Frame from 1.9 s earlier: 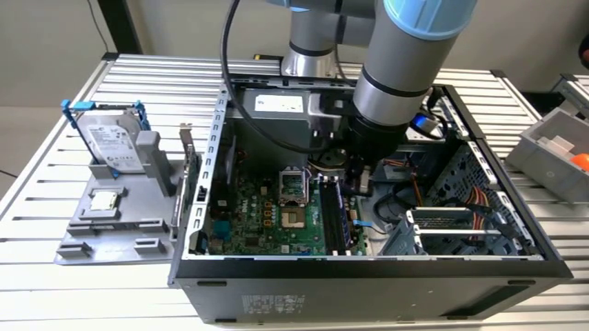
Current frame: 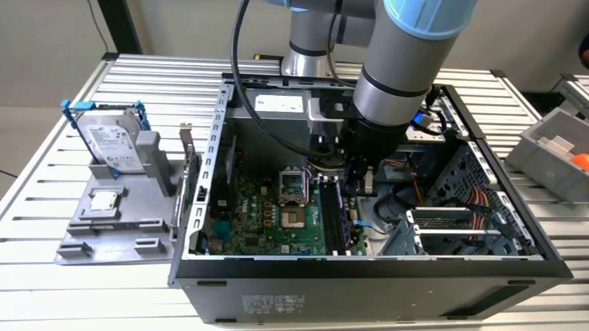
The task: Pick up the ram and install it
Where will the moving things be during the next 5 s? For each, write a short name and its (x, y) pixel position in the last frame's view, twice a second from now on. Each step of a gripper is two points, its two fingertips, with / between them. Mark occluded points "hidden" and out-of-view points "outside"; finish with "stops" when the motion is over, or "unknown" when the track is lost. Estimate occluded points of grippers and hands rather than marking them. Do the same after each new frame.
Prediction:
gripper: (346, 194)/(346, 194) (347, 195)/(347, 195) (347, 196)/(347, 196) (347, 198)/(347, 198) (347, 198)/(347, 198) (347, 199)/(347, 199) (347, 200)/(347, 200) (346, 203)/(346, 203) (345, 206)/(345, 206) stops

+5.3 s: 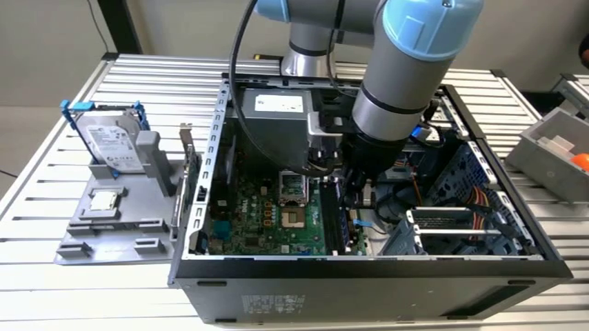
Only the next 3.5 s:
gripper: (345, 203)/(345, 203) (347, 197)/(347, 197) (348, 194)/(348, 194) (348, 194)/(348, 194) (349, 193)/(349, 193) (349, 190)/(349, 190) (350, 188)/(350, 188) (352, 185)/(352, 185)

